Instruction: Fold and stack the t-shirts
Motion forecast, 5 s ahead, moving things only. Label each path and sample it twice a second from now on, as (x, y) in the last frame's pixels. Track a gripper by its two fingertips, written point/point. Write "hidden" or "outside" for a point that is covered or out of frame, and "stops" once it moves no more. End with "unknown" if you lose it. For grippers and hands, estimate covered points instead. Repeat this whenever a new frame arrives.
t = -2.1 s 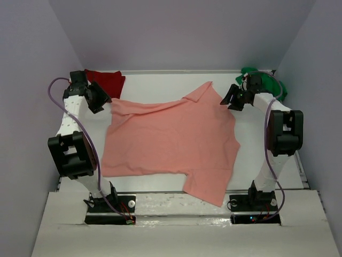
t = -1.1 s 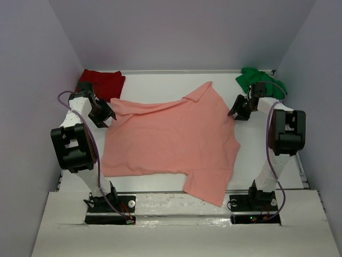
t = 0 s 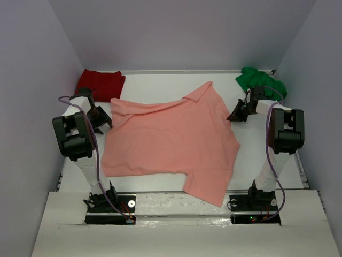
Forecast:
pink t-shirt: (176, 141) (176, 141) (178, 146) (182, 161) stops
left gripper: (112, 127)/(104, 134) (118, 131)/(115, 134) (120, 136)/(118, 137) (122, 151)/(119, 152) (122, 149)/(115, 151) (119, 124)/(109, 130) (120, 115)/(109, 122) (123, 116)/(114, 123) (125, 118)/(118, 123) (123, 117)/(120, 120) (120, 112)/(117, 114)
right gripper: (227, 119)/(228, 120) (227, 119)/(228, 120) (230, 125)/(231, 126) (239, 138)/(241, 139) (241, 135)/(244, 136) (233, 121)/(235, 122) (225, 120)/(226, 122) (216, 129)/(217, 131) (213, 132)/(214, 133) stops

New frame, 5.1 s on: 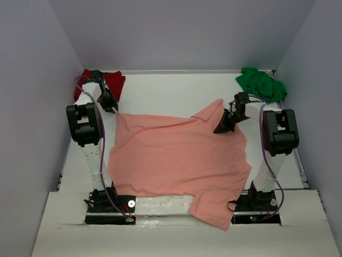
left gripper: (119, 110)/(115, 113) (118, 110)/(114, 113) (119, 112)/(114, 116) (120, 116)/(116, 120) (119, 109)/(114, 113) (124, 112)/(119, 116) (134, 121)/(129, 124) (131, 121)/(129, 122) (127, 110)/(126, 111) (133, 109)/(132, 110) (151, 130)/(149, 131)

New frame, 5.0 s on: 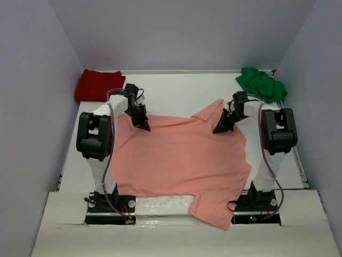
pink t-shirt: (183, 160) (183, 160) (183, 160) (182, 159) (180, 157) (175, 155) (172, 156) (172, 152) stops
left gripper: (151, 130)/(149, 131) (150, 127)/(148, 128) (148, 123)/(146, 124) (146, 119)/(145, 120) (145, 114)/(143, 115) (138, 112)/(137, 113) (128, 118)/(127, 120) (128, 116)/(125, 117) (125, 108)/(118, 112) (111, 98)/(104, 103) (104, 101)/(97, 107)
right gripper: (213, 132)/(214, 133) (213, 132)/(214, 133) (213, 132)/(214, 133) (213, 132)/(214, 133) (213, 132)/(214, 134) (212, 132)/(213, 134) (211, 123)/(212, 125) (209, 101)/(211, 103) (203, 88)/(210, 92) (199, 89)/(205, 94) (198, 89)/(204, 94)

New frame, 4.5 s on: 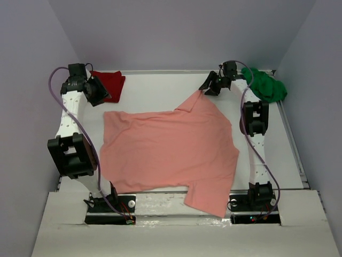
left gripper: (111, 97)/(104, 103) (104, 101)/(98, 107) (98, 105)/(91, 111) (94, 107)/(87, 114) (94, 107)/(87, 114) (96, 111)/(90, 117) (104, 119)/(98, 126) (105, 115)/(100, 121) (106, 113)/(101, 119) (106, 112)/(102, 118) (109, 111)/(106, 115)
right gripper: (199, 89)/(205, 94) (198, 89)/(204, 94) (198, 89)/(203, 93) (198, 88)/(203, 92) (199, 88)/(201, 91) (199, 89)/(200, 90) (199, 90)/(200, 91) (199, 88)/(200, 89) stops

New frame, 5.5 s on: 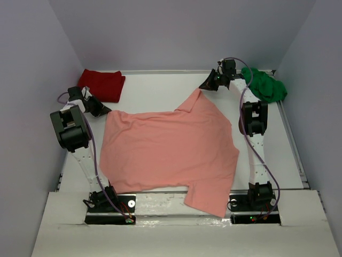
pink t-shirt: (172, 152) (172, 149) (171, 145) (170, 144) (170, 145) (170, 147) (170, 150) (171, 154) stops
left gripper: (112, 110)/(111, 111) (109, 106)/(108, 108) (106, 101)/(105, 103) (104, 104)/(103, 105) (103, 107)/(102, 109) (102, 112)/(101, 113) (102, 116)/(101, 118) (102, 124)/(101, 125) (103, 131)/(102, 132) (103, 135)/(102, 137) (98, 132)/(94, 135)
right gripper: (199, 87)/(200, 88) (201, 80)/(202, 81) (208, 80)/(209, 81) (212, 82)/(213, 84) (214, 85)/(215, 87) (217, 90)/(218, 91) (219, 100)/(220, 101) (221, 115)/(222, 117) (223, 129)/(224, 130) (224, 139)/(227, 142) (221, 129)/(229, 134)

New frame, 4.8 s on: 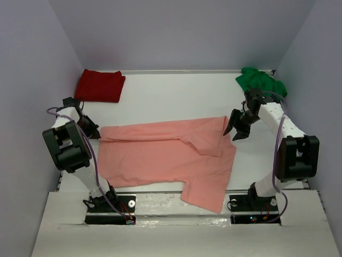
pink t-shirt: (170, 156) (169, 157) (169, 157) (170, 156) (170, 156) (170, 145) (168, 137) stops
left gripper: (101, 137)/(99, 139) (94, 125)/(89, 131) (110, 121)/(109, 123) (119, 126)/(118, 128) (128, 132)/(127, 133) (133, 120)/(132, 121) (130, 111)/(129, 112) (128, 113)/(127, 115) (134, 106)/(132, 107) (171, 110)/(170, 112) (176, 114)/(175, 115)
right gripper: (223, 135)/(232, 140) (217, 122)/(225, 127) (215, 121)/(216, 123) (213, 122)/(214, 123) (211, 122)/(213, 123) (211, 112)/(212, 114) (214, 106)/(215, 108) (217, 102)/(218, 103) (213, 96)/(216, 97) (195, 128)/(203, 128) (192, 141)/(198, 139)

